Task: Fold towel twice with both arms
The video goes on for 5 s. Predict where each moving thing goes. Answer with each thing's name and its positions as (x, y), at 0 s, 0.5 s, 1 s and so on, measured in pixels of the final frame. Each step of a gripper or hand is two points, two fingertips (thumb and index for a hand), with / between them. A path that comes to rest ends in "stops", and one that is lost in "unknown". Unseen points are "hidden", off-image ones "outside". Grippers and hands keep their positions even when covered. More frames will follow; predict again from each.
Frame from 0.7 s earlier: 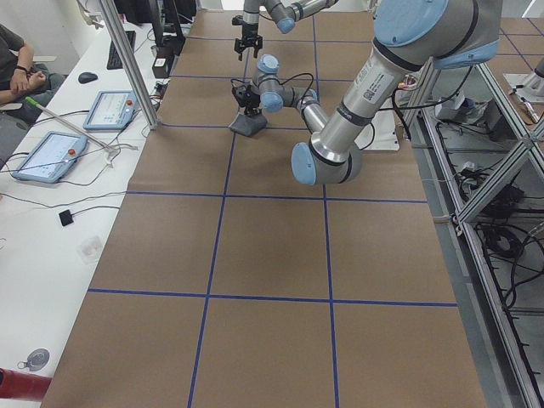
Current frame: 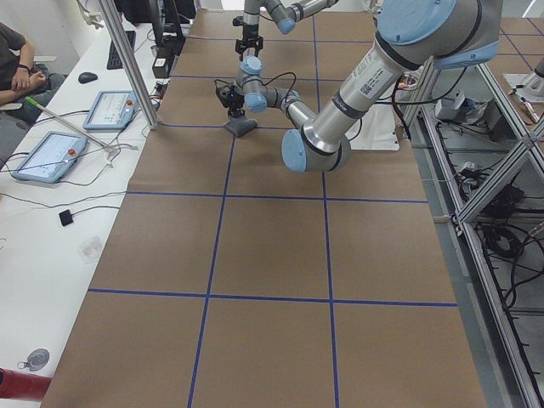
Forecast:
human hand on the left: (29, 83)/(25, 89) (30, 83)/(26, 90) (32, 83)/(28, 90) (33, 83)/(30, 90) (32, 84)/(29, 91) (32, 86)/(28, 92) (21, 91)/(17, 97) (10, 96)/(6, 102) (17, 93)/(13, 99) (24, 90)/(21, 96) (20, 92)/(16, 98)
robot's left gripper: (230, 114)/(230, 114) (226, 116)/(226, 116) (227, 121)/(220, 107) (226, 120)/(218, 104) (230, 124)/(222, 108) (235, 132)/(227, 117) (236, 130)/(228, 115) (243, 128)/(234, 113) (248, 126)/(239, 111) (249, 125)/(240, 110) (255, 120)/(246, 104)

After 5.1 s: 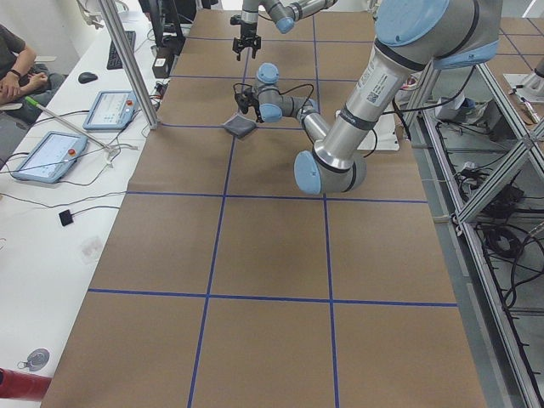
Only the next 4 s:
human hand on the left: (19, 93)/(14, 99) (34, 82)/(37, 86) (38, 80)/(44, 82) (36, 81)/(42, 82) (36, 79)/(42, 81) (39, 76)/(46, 79) stops
human hand on the right: (41, 74)/(47, 78) (40, 78)/(39, 85) (43, 78)/(39, 86) (46, 76)/(41, 84) (47, 74)/(43, 82) (50, 70)/(45, 77) (65, 61)/(63, 66) (84, 51)/(86, 52) (104, 40)/(109, 39)
robot's left gripper: (257, 121)/(248, 105) (249, 151)/(245, 132) (229, 203)/(236, 184) (217, 236)/(227, 213) (211, 276)/(221, 247) (216, 279)/(223, 249) (216, 274)/(219, 244) (216, 271)/(219, 241) (215, 268)/(219, 239)
robot's right gripper: (241, 64)/(254, 62) (241, 53)/(252, 50) (246, 33)/(251, 27) (253, 14)/(254, 7) (256, 15)/(256, 8) (256, 16)/(257, 9) stops

